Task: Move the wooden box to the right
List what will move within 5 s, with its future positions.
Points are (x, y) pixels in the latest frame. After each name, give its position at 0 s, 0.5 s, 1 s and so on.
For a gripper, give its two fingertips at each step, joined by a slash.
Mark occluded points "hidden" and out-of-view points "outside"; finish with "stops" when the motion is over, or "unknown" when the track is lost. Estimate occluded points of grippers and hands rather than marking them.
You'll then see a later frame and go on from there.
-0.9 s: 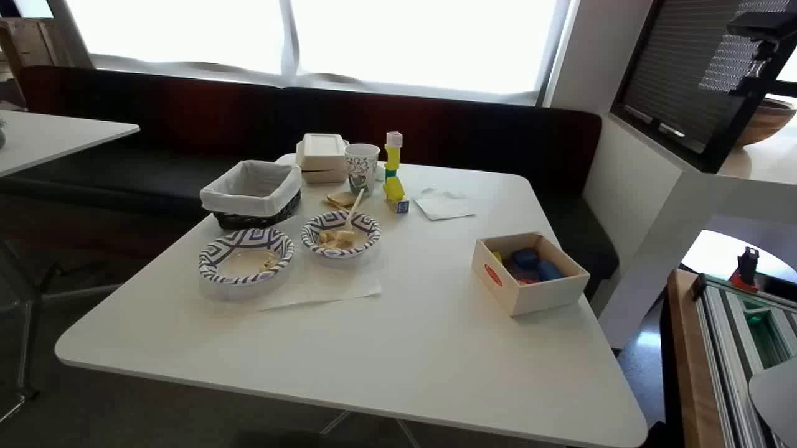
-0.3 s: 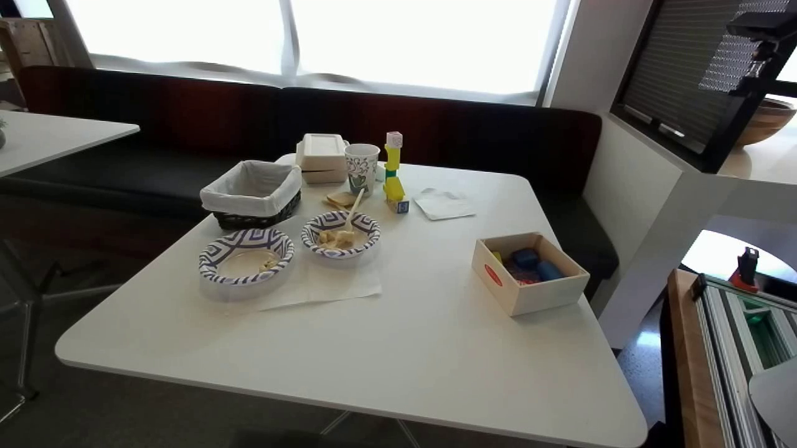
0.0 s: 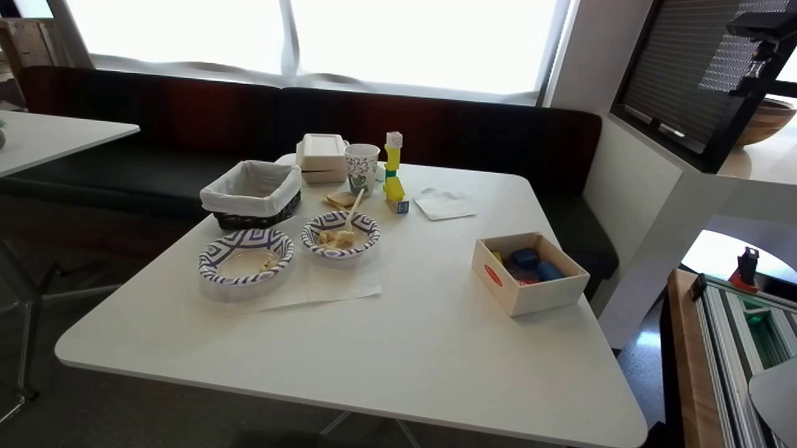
wooden box: (530, 273) (530, 273) (530, 273) (530, 273) (530, 273) (530, 273) (530, 273) (530, 273) (527, 271) (508, 258) (497, 246)
gripper: outside outside (486, 57)/(507, 54) (481, 50)/(502, 49) (468, 107)/(488, 120) (479, 177)/(504, 194) (484, 212)/(513, 229) (482, 215)/(511, 232) (470, 223)/(494, 245) (466, 199)/(484, 226) (481, 187)/(491, 214)

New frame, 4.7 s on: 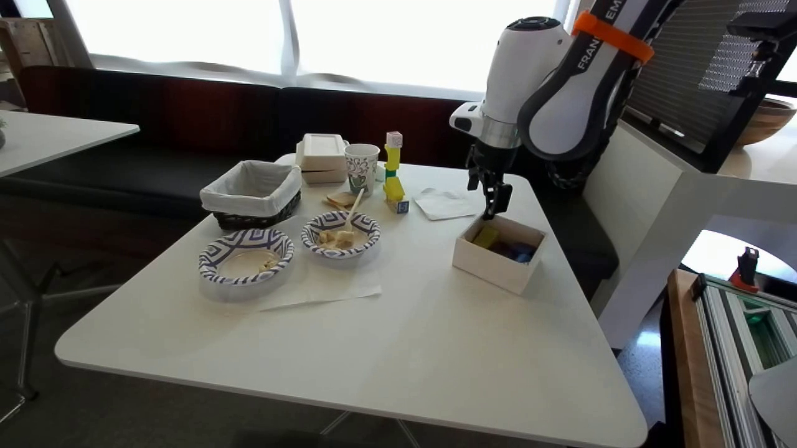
wooden box: (499, 253) (496, 243) (492, 234) (488, 225) (483, 215) (478, 203) (474, 194) (473, 189) stops
white napkin: (443, 204) (443, 204) (442, 204) (440, 204) (434, 200) (428, 192) (423, 184) (420, 179) stops
gripper: (471, 191)/(487, 218) (484, 188)/(491, 215) (492, 181)/(489, 207) (496, 185)/(487, 209) (495, 173)/(482, 195) (499, 161)/(477, 179) (501, 162)/(475, 176) (507, 167)/(477, 176) (504, 164)/(474, 173) (510, 158)/(481, 168) (537, 147)/(506, 153)

